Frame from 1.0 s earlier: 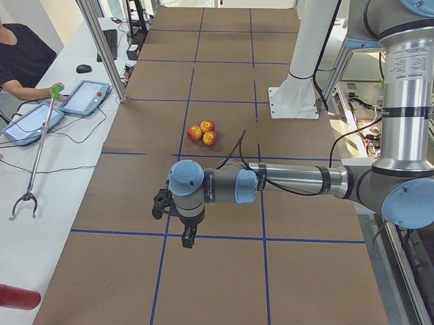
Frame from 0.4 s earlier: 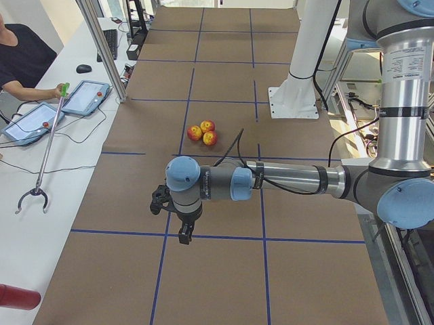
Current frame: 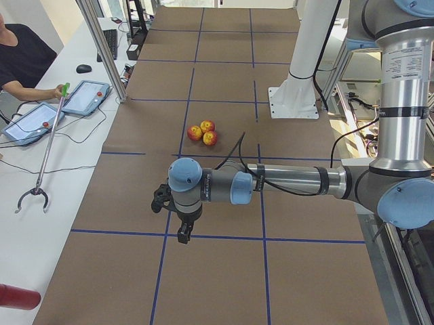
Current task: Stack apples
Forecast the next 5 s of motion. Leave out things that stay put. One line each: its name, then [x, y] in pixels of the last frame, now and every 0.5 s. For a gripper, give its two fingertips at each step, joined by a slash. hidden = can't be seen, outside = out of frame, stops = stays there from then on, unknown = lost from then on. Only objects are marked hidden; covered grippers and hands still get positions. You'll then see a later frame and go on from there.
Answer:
red-yellow apple: hidden hidden [204, 185] [204, 185] [204, 185] [204, 183] [203, 165] [204, 151] [205, 136] [205, 122] [205, 123]
robot gripper: [182, 243]/[186, 234] [188, 214]/[191, 206] [194, 192]/[196, 184] [200, 190]/[202, 182] [203, 191]/[204, 183] [203, 193]/[205, 184] [203, 173]/[204, 165] [204, 158]/[204, 150] [205, 143]/[205, 136] [207, 128]/[206, 122] [206, 129]/[206, 123]

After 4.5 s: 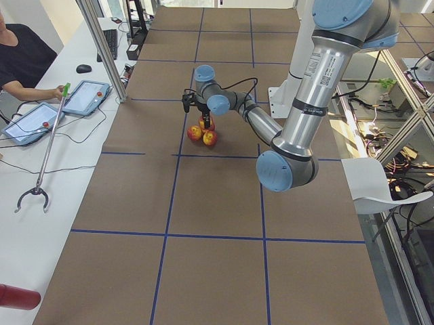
robot gripper: [207, 128]/[206, 122] [206, 129]/[206, 123] [205, 130]/[205, 123] [204, 132]/[204, 125] [197, 139]/[198, 132] [190, 147]/[192, 140] [185, 161]/[188, 153] [187, 196]/[190, 187] [189, 230]/[192, 221] [191, 254]/[193, 244] [191, 253]/[193, 244]

